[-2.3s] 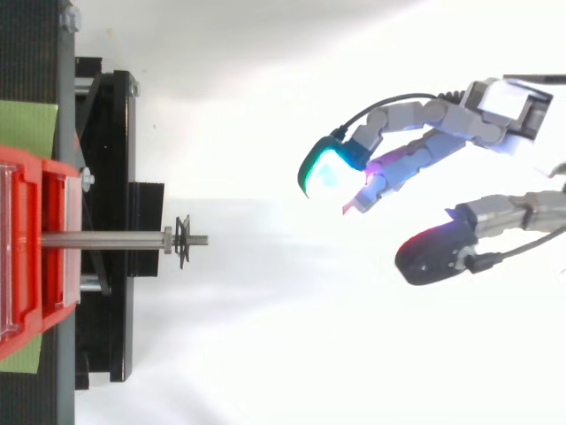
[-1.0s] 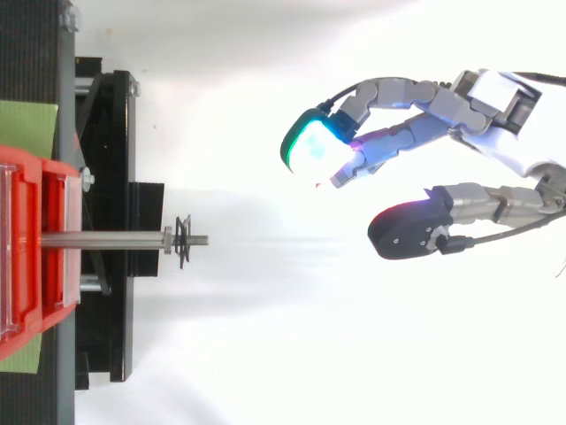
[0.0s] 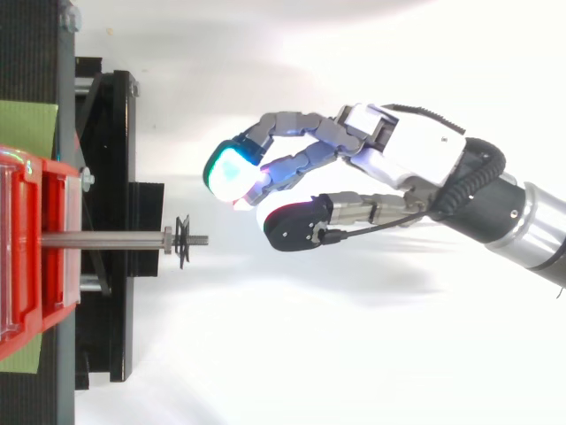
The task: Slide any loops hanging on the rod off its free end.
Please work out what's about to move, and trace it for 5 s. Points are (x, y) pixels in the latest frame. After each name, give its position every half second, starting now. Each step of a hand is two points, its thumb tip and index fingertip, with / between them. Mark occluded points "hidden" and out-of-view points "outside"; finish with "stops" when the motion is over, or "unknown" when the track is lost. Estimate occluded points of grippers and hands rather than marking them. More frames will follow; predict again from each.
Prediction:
robot hand with glowing fingertips: (263, 212)/(223, 195) (243, 242)/(197, 211) (230, 245)/(197, 192) (218, 250)/(194, 186) (206, 267)/(180, 200) (195, 285)/(167, 214) (191, 279)/(162, 209) (194, 258)/(163, 191) (192, 257)/(159, 190) (190, 260)/(160, 194) (192, 255)/(167, 193)

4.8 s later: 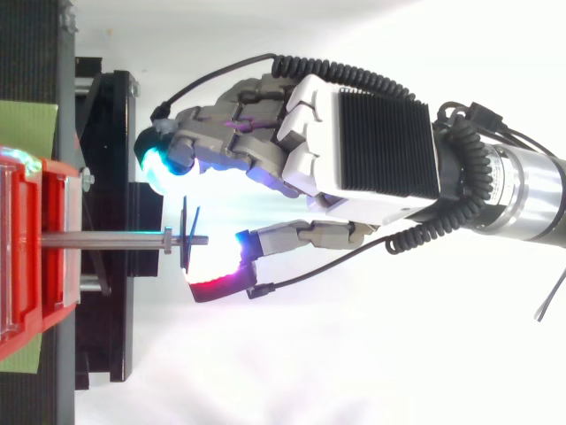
black rectangular loop: (184, 233) (185, 233) (184, 235) (183, 245) (182, 247) (184, 253) (183, 255) (187, 243) (191, 243) (188, 251) (188, 261)
black rectangular loop: (183, 239) (183, 239) (181, 240) (177, 246) (176, 248) (179, 255) (177, 253) (180, 230) (179, 230) (178, 238) (178, 244)
robot hand with glowing fingertips: (191, 255)/(165, 190) (194, 255)/(169, 197) (196, 248)/(176, 199) (195, 232)/(181, 208) (195, 234)/(181, 210) (194, 249)/(178, 215) (195, 249)/(177, 215) (200, 235)/(180, 199) (203, 228)/(184, 197) (198, 247)/(176, 216) (197, 257)/(173, 223)

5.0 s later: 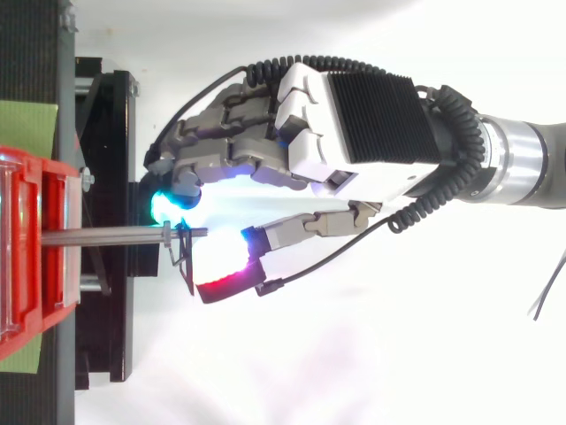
black rectangular loop: (188, 261) (187, 261) (195, 253) (198, 250) (200, 249) (198, 251) (201, 251) (216, 253) (232, 255) (251, 256) (265, 250)
black rectangular loop: (178, 244) (177, 246) (180, 240) (180, 239) (181, 240) (181, 241) (185, 241) (198, 240) (211, 240) (230, 240) (258, 231)
black rectangular loop: (186, 242) (186, 243) (188, 236) (192, 232) (195, 231) (195, 231) (200, 232) (215, 233) (230, 234) (250, 235) (277, 229)
robot hand with glowing fingertips: (197, 257)/(173, 223) (195, 245)/(174, 225) (198, 251)/(175, 221) (202, 245)/(179, 212) (203, 246)/(180, 212) (198, 249)/(177, 220) (200, 242)/(183, 223) (217, 243)/(200, 225) (234, 245)/(218, 227) (255, 245)/(241, 227) (281, 243)/(271, 222)

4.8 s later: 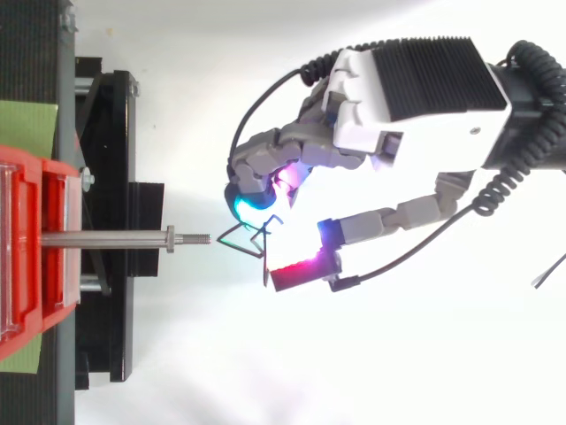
black rectangular loop: (266, 256) (264, 242) (264, 240) (264, 240) (264, 240) (264, 240) hidden hidden hidden hidden hidden
black rectangular loop: (245, 241) (277, 215) (264, 211) (252, 221) (241, 232) (240, 230) (236, 226) (231, 225) (225, 231) (218, 238) (218, 238)
black rectangular loop: (267, 236) (291, 219) (277, 205) (268, 217) (258, 229) (258, 231) (253, 223) (250, 220) (245, 222) (239, 228) (241, 232)
robot hand with glowing fingertips: (272, 244)/(260, 225) (294, 241)/(287, 218) (274, 228)/(279, 216) (266, 241)/(271, 226) (258, 254)/(262, 235) (258, 260)/(262, 234) (251, 252)/(258, 232) (249, 241)/(252, 227) stops

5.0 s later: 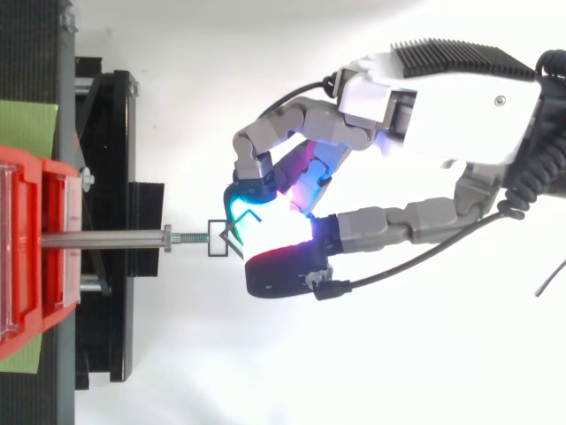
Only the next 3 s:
black rectangular loop: (241, 232) (246, 228) (279, 228) (273, 230) stops
robot hand with glowing fingertips: (248, 238)/(253, 227) (253, 233)/(257, 223) (284, 231)/(291, 225) (278, 234)/(284, 227) stops

